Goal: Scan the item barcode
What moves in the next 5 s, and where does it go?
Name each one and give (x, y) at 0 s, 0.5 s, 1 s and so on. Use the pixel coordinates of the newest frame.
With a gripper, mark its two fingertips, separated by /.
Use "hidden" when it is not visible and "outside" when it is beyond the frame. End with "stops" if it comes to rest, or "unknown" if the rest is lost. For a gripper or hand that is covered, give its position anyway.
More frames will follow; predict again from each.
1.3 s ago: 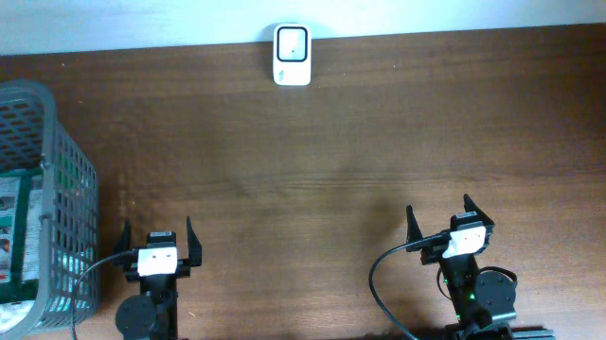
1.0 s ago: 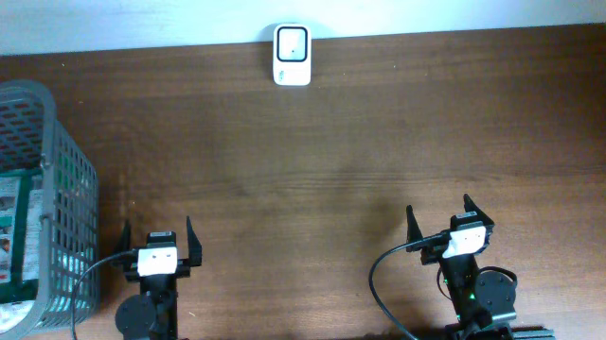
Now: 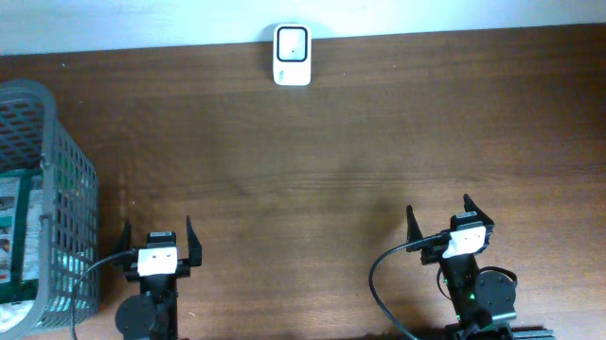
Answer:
small jar with green lid: hidden hidden hidden hidden hidden hidden hidden hidden (94, 121) (229, 112) (294, 143)
white tube with tan cap: (13, 279) (13, 279) (13, 279) (13, 279) hidden hidden hidden hidden hidden (17, 266) (17, 266)
light teal wipes packet: (68, 279) hidden hidden hidden hidden hidden hidden hidden (74, 264) hidden (74, 264)
robot's left gripper: (132, 221)/(186, 218) (131, 221)/(186, 218) (131, 172)/(187, 174) (41, 104)/(95, 80) outside/(27, 151) (46, 177)/(80, 152) (50, 171)/(75, 153) (58, 174)/(80, 156) outside (262, 100)/(292, 102) (299, 139)/(326, 140)

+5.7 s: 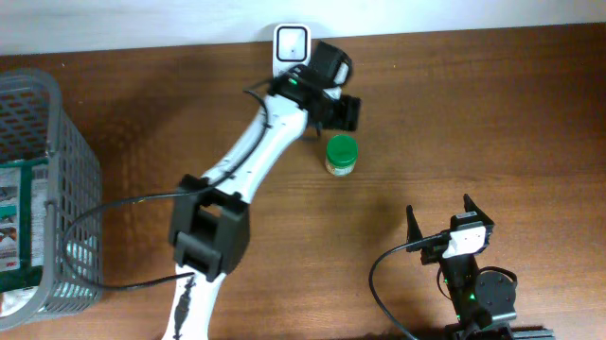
green and white flat package: (15, 227) (15, 227) (15, 227) (15, 225) (2, 189) (117, 181) (232, 173) (301, 168) stops
white tube with tan cap: (17, 266) hidden hidden hidden (24, 251) (24, 251) (24, 251) (24, 251) hidden hidden hidden
light teal wipes packet: (74, 264) (74, 264) (74, 264) (74, 264) (74, 264) (74, 264) (74, 264) (74, 264) (74, 263) (74, 258) (75, 249)
robot's left gripper: (326, 117)/(360, 119) (6, 99)/(55, 70) outside/(17, 201) (18, 229)/(37, 219) outside (170, 100)/(172, 100) (286, 160)/(291, 159) (229, 105)/(278, 100) outside (29, 262)/(53, 240) (26, 256)/(26, 256)

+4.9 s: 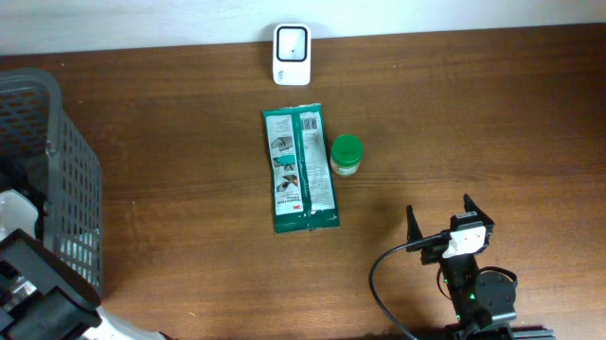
white tube with tan cap: hidden (28, 153) (165, 165) (253, 172) stops
light teal wipes packet: (76, 253) (72, 224) (72, 220) (72, 220) (72, 220) (72, 220) (74, 220) (74, 220) (66, 223) (17, 157) (208, 166)
robot's left gripper: (25, 257)/(25, 257) outside (214, 144)/(214, 144) (236, 142)/(261, 139) outside (43, 235)/(63, 217) (62, 218)/(64, 216) (33, 210)/(62, 188) (72, 199)/(72, 199) outside (212, 140)/(212, 140)

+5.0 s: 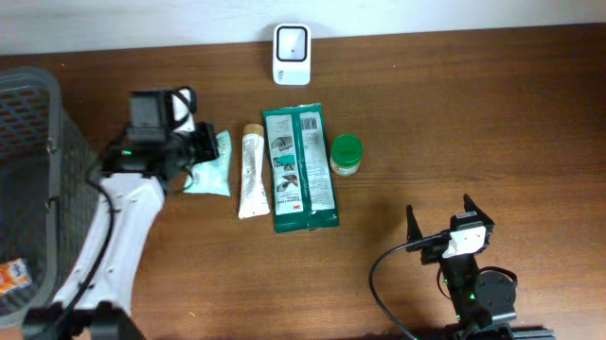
light teal wipes packet: (208, 165) (201, 170) (192, 136) (188, 122) stops
small orange tissue pack: (13, 275) (13, 275) hidden (13, 275) hidden hidden (23, 259) (32, 240) (32, 241) (32, 242) hidden
robot's left gripper: (207, 136)/(207, 136) (198, 150)/(238, 138) (82, 105)/(140, 88) outside outside/(19, 265) (16, 275)/(16, 275) outside/(25, 252) (13, 244)/(41, 223) (2, 232)/(32, 209) (22, 237)/(50, 220) (32, 227)/(32, 227)

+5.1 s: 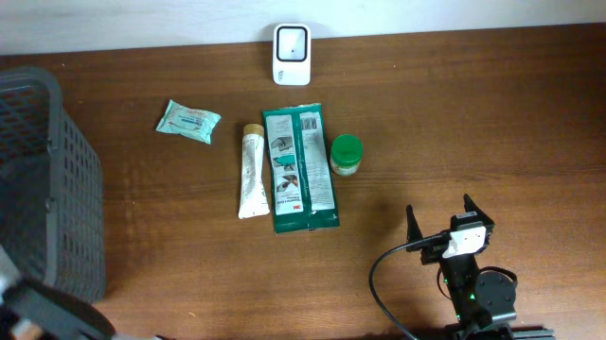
small jar with green lid: (346, 155) (346, 155) (346, 155) (346, 155) (346, 155) (346, 155) (347, 158) (354, 172) (358, 176) (359, 173) (360, 169)
robot's left gripper: outside (175, 126)/(175, 126) (204, 175)/(247, 179) (114, 100)/(165, 93) (106, 101)/(156, 94) stops
robot's right gripper: (410, 208)/(459, 197) (410, 208)/(459, 197) (410, 208)/(459, 197) (410, 208)/(459, 197) (392, 209)/(436, 186) (356, 130)/(388, 125) (333, 142)/(365, 153) (349, 177)/(366, 165) (346, 163)/(381, 145) (344, 167)/(379, 176) (352, 172)/(371, 175)

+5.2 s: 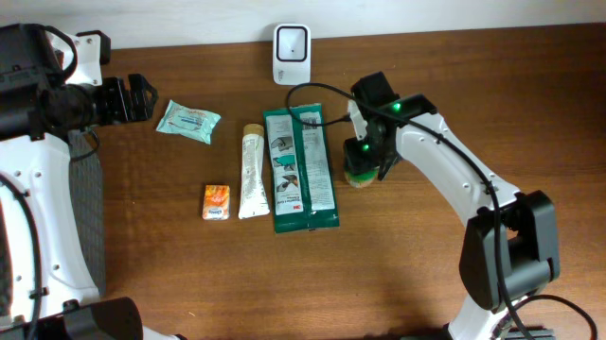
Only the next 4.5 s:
small jar with green lid: (361, 168) (341, 164) (314, 133) (301, 80) (301, 38) (360, 70) (443, 140) (460, 157) stops
white tube with tan cap: (253, 172) (253, 172) (253, 172) (253, 172) (253, 172) (253, 172) (253, 172) (253, 172) (255, 171) (269, 156)
robot's right gripper: (351, 167)/(369, 163) (351, 171)/(361, 158) (325, 130)/(330, 125) (300, 65)/(312, 50) (307, 41)/(305, 27) (336, 24)/(350, 6) (450, 135)/(468, 138) (411, 111)/(452, 118) (246, 183)/(264, 182) (270, 169)/(271, 169)

